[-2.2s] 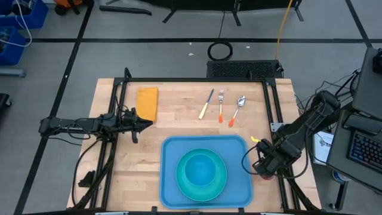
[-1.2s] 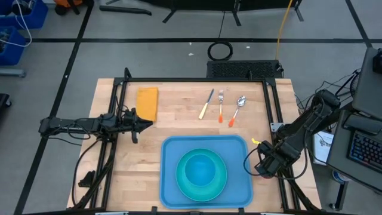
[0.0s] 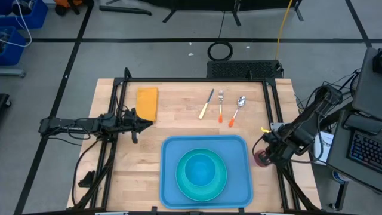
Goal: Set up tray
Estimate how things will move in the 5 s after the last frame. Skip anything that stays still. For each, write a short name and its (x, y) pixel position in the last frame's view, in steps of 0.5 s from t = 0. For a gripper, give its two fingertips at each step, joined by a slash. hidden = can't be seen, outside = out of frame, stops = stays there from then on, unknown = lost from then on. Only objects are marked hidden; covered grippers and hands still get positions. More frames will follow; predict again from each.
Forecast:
pink cup: (261, 158) (254, 153) (247, 148) (242, 144) (237, 143) stops
robot's right gripper: (268, 155)/(268, 155) (262, 149)/(262, 149) (252, 143)/(252, 143) (245, 140)/(245, 140) (241, 138)/(241, 138) (240, 140)/(240, 140) (239, 140)/(240, 139) (238, 141)/(240, 139) (238, 140)/(242, 137) (240, 137)/(243, 133) (242, 139)/(246, 136)

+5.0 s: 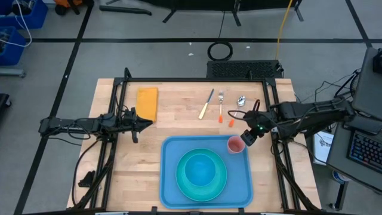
robot's right gripper: (242, 139)/(246, 136) (244, 151)/(248, 147) (239, 165)/(243, 161) (231, 178)/(234, 175) (230, 173)/(233, 171) (226, 175)/(229, 173) (225, 176)/(227, 175) (226, 176)/(228, 175) (227, 171)/(228, 170) (226, 181)/(226, 181) (222, 181)/(222, 181)

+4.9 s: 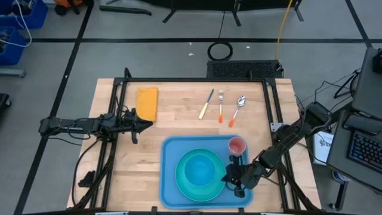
green plate: (201, 175) (201, 175) (201, 175) (203, 176) (206, 177) stops
blue bowl: (199, 170) (199, 170) (199, 170) (202, 171) (205, 173) stops
robot's left gripper: (153, 123)/(153, 125) (153, 124)/(153, 125) (153, 124)/(153, 125) (153, 124)/(153, 125) (153, 124)/(153, 125) (153, 124)/(153, 125) (153, 124)/(153, 125) (153, 123)/(153, 125) (152, 118)/(152, 119) (146, 106)/(151, 113) (144, 107)/(150, 115)
robot's right gripper: (222, 181)/(222, 181) (220, 182)/(220, 182) (222, 180)/(222, 180) (224, 181)/(224, 181) (226, 180)/(226, 180) (227, 180)/(227, 180) (224, 181)/(224, 181) (218, 173)/(218, 173) (207, 153)/(207, 150) (206, 149)/(205, 136) (203, 129)/(205, 116)

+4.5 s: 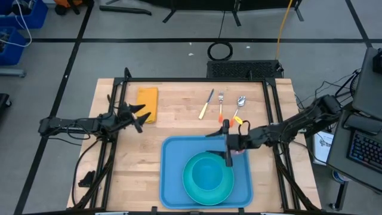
yellow napkin: (147, 105) (147, 105) (147, 105) (147, 105) (147, 105) (147, 105) (147, 105) (147, 105) (148, 107) (152, 113) (156, 122)
robot's left gripper: (146, 106)/(151, 113) (144, 107)/(150, 115) (146, 113)/(152, 120) (148, 117)/(153, 126) (148, 117)/(152, 125) (149, 114)/(154, 122) (149, 116)/(152, 121) (151, 117)/(151, 117) (153, 117)/(154, 118) (158, 122)/(158, 122) (161, 132)/(161, 132)
robot's right gripper: (206, 149)/(205, 136) (203, 129)/(205, 116) stops

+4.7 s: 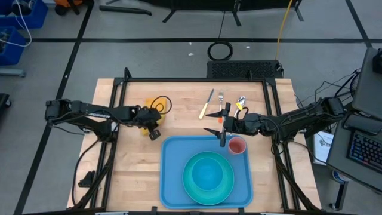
yellow napkin: (153, 116) (157, 125) (161, 134) (165, 143) (167, 151) (168, 158) (171, 163) (174, 166) stops
robot's left gripper: (159, 125)/(159, 125) (164, 135)/(164, 135) (165, 144)/(165, 144) (166, 152)/(166, 152) (170, 163)/(170, 163) (173, 171)/(173, 171) (177, 176)/(177, 177) (180, 177)/(181, 177) (179, 177)/(180, 179) (180, 179)/(180, 182) (171, 164)/(172, 168)

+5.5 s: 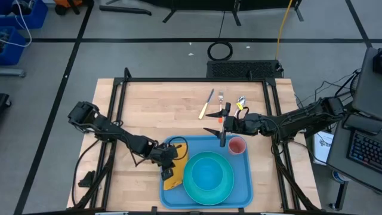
robot's left gripper: (175, 166)/(175, 166) (174, 168)/(174, 168) (175, 163)/(175, 163) (177, 158)/(177, 158) (179, 169)/(179, 169) (181, 177)/(181, 177) (180, 178)/(180, 178) (179, 177)/(179, 177) (180, 181)/(180, 181) stops

